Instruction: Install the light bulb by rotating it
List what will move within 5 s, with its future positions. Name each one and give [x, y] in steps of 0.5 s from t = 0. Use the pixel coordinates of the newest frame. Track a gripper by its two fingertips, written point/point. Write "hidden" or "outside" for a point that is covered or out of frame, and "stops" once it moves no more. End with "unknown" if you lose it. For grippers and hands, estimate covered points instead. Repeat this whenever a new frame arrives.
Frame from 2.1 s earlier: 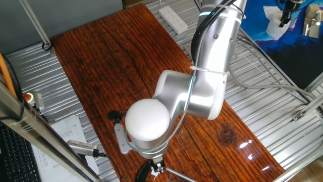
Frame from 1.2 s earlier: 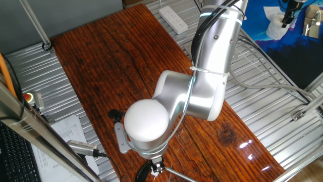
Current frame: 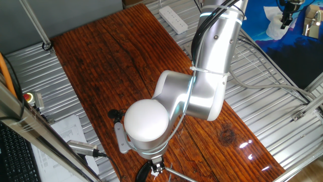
white toilet paper roll: [278, 26] [279, 26] [281, 30] [284, 33] [287, 36] [291, 38] [295, 41] [297, 42] [298, 45] [299, 48] [300, 50]
gripper: [158, 165]/[155, 155] [158, 166]/[154, 155] [161, 168]/[152, 153] [166, 166]/[148, 154] [168, 161]/[148, 159] [168, 158]/[149, 164] [168, 157]/[150, 168] [166, 158]/[153, 168] [164, 158]/[152, 168] [164, 154]/[149, 167] [162, 155]/[151, 165]

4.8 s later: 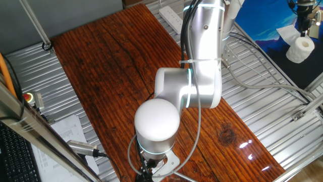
gripper: [162, 155]/[151, 165] [162, 156]/[151, 166] [161, 157]/[152, 164] [161, 158]/[152, 164] [162, 158]/[152, 163] [162, 159]/[151, 162] [162, 160]/[151, 161] [162, 162]/[151, 159] [161, 163]/[151, 158] [161, 164]/[152, 157] [160, 164]/[153, 155]

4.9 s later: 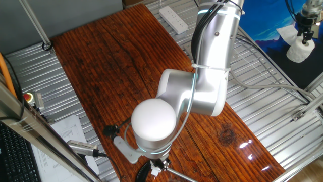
white toilet paper roll: [300, 49] [300, 46] [298, 44] [300, 40] [304, 35] [308, 29] [310, 26] [311, 25] [311, 23] [310, 22] [309, 21]
gripper: [160, 164]/[153, 156] [160, 164]/[153, 155] [159, 164]/[153, 155] [160, 165]/[152, 152] [160, 165]/[152, 153] [164, 165]/[150, 151] [168, 161]/[148, 155] [166, 158]/[150, 160] [165, 157]/[152, 165] [163, 157]/[152, 167] [163, 157]/[151, 168]

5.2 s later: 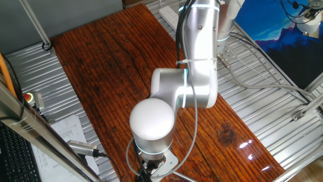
white toilet paper roll: [308, 21] [308, 21] [308, 21] [307, 23] [307, 25] [306, 27] [305, 29] [305, 30] [304, 30] [302, 32] [299, 35]
gripper: [162, 158]/[152, 167] [161, 159]/[153, 166] [162, 160]/[152, 165] [162, 160]/[152, 164] [162, 161]/[151, 163] [162, 162]/[151, 162] [162, 162]/[151, 161] [161, 163]/[151, 160] stops

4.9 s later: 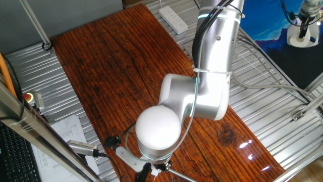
gripper: [160, 165]/[152, 158] [160, 166]/[152, 157] [159, 166]/[153, 157] [159, 166]/[153, 157] [163, 167]/[151, 154] [167, 165]/[149, 156] [167, 160]/[151, 160] [166, 158]/[151, 163] [164, 156]/[151, 165] stops

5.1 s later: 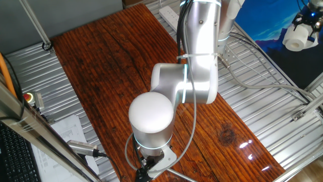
gripper: [163, 155]/[151, 165] [163, 155]/[151, 165] [163, 156]/[152, 165] [162, 157]/[153, 163] [162, 157]/[153, 163] [163, 158]/[152, 162] [163, 159]/[152, 160] [163, 161]/[152, 159] [163, 162]/[152, 158] stops

